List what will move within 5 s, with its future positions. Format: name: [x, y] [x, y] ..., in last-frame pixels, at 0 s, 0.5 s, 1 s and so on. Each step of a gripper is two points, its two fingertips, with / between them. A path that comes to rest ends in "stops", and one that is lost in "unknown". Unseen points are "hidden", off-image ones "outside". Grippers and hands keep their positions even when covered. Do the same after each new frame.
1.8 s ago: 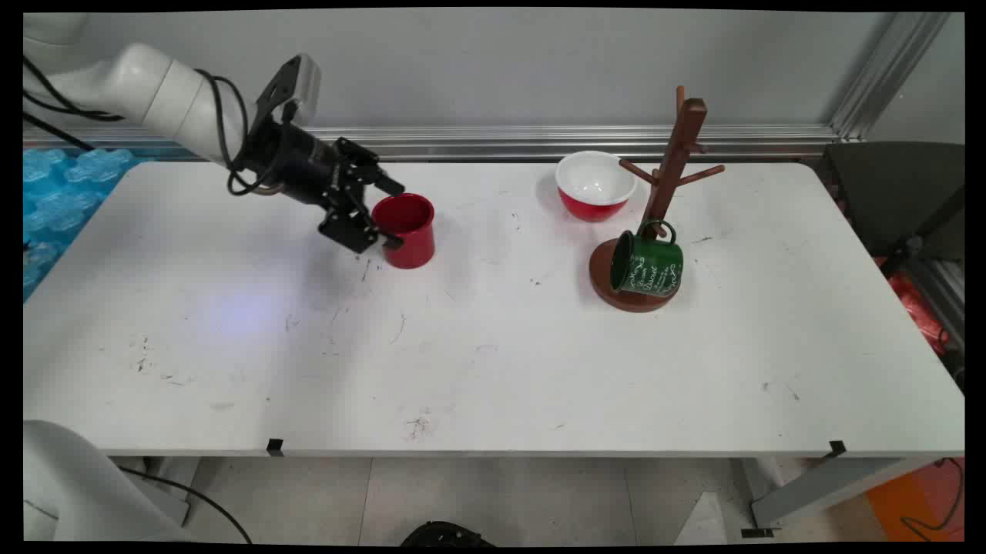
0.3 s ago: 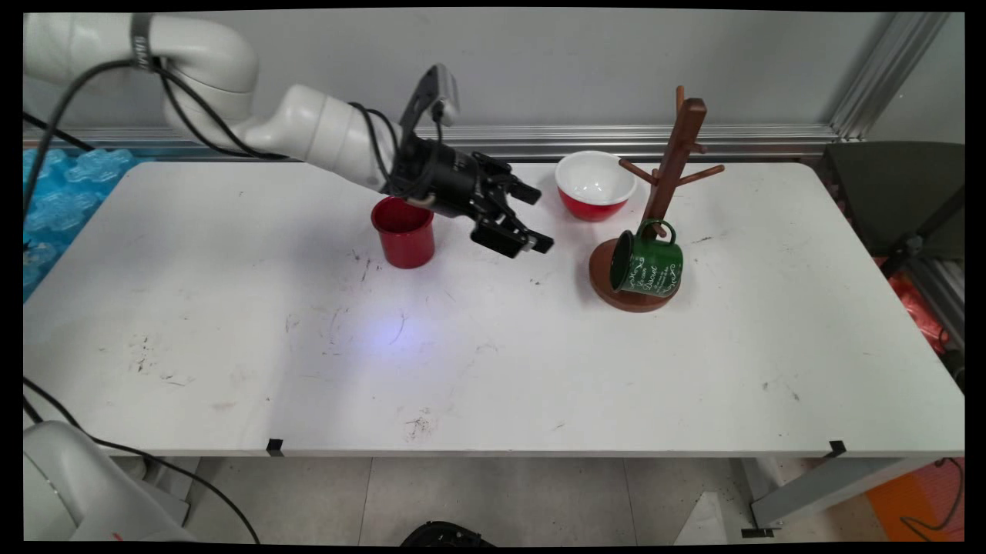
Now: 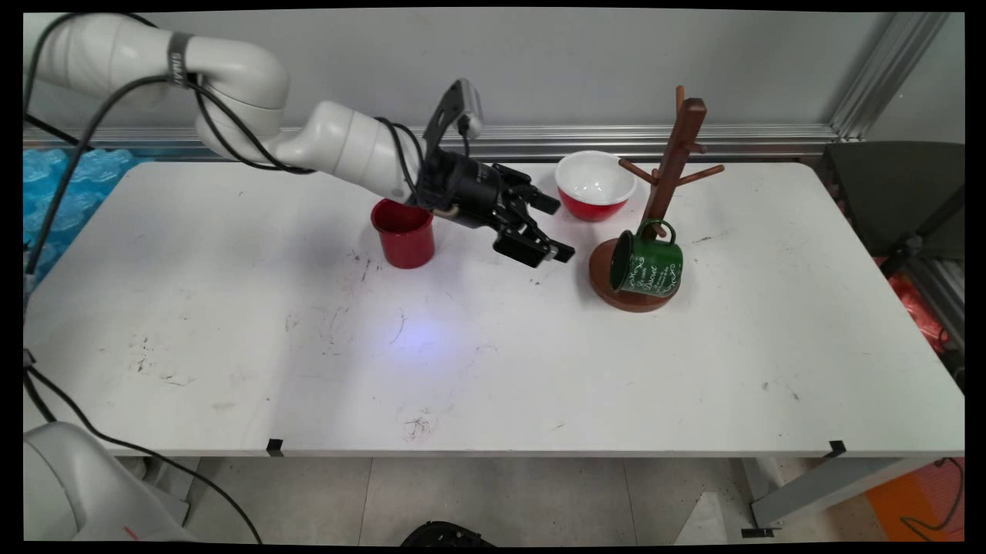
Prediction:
robot gripper: [558, 205]/[573, 254] [574, 218]/[591, 264] [589, 229]/[607, 274] [600, 240]/[620, 282] [612, 250]/[629, 285] [625, 259]/[638, 285] [635, 269]/[643, 284] [636, 276]/[641, 285] [635, 280]/[640, 289] [632, 281]/[636, 290] [621, 276]/[625, 285]

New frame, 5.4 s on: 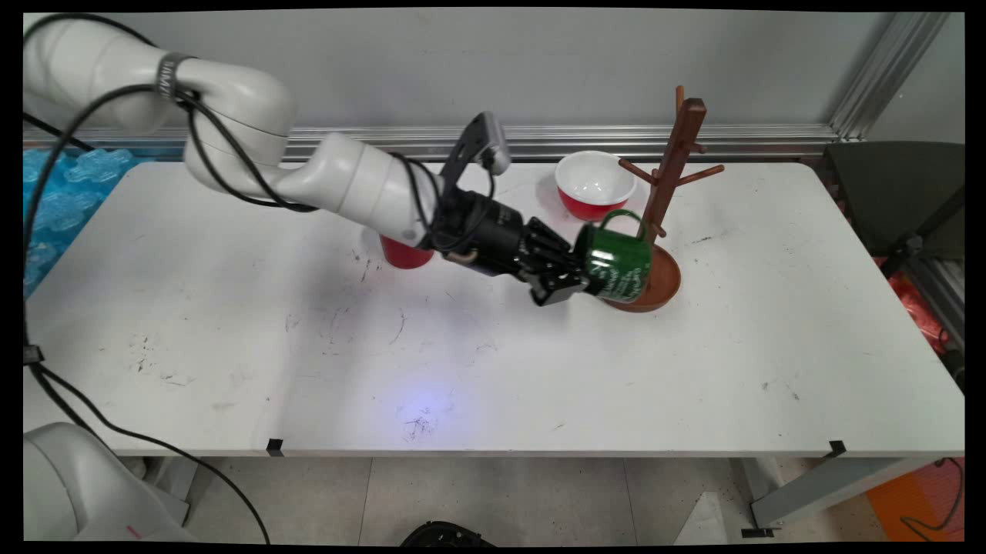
green mug: [613, 263] [565, 269] [524, 266] [499, 260] [475, 259] [449, 267] [429, 277] [423, 275] [426, 267] [428, 269] [426, 279]
robot gripper: [598, 279]/[601, 288] [550, 286]/[552, 295] [510, 282]/[511, 291] [483, 276]/[483, 286] [459, 274]/[458, 284] [434, 282]/[433, 291] [415, 292]/[412, 300] [409, 291]/[406, 299] [412, 283]/[409, 291] [414, 285]/[411, 293] [412, 295]/[409, 303]

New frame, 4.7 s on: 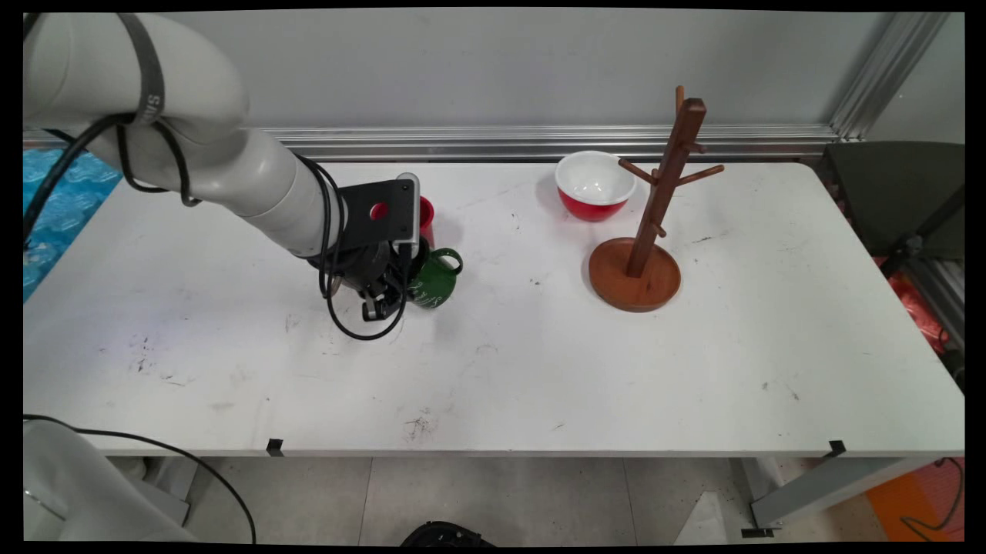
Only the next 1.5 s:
green mug: [428, 274] [424, 283] [419, 291] [416, 297]
robot gripper: [414, 291]/[411, 299] [410, 298]/[406, 306] [405, 306]/[401, 314] [402, 311]/[397, 319]

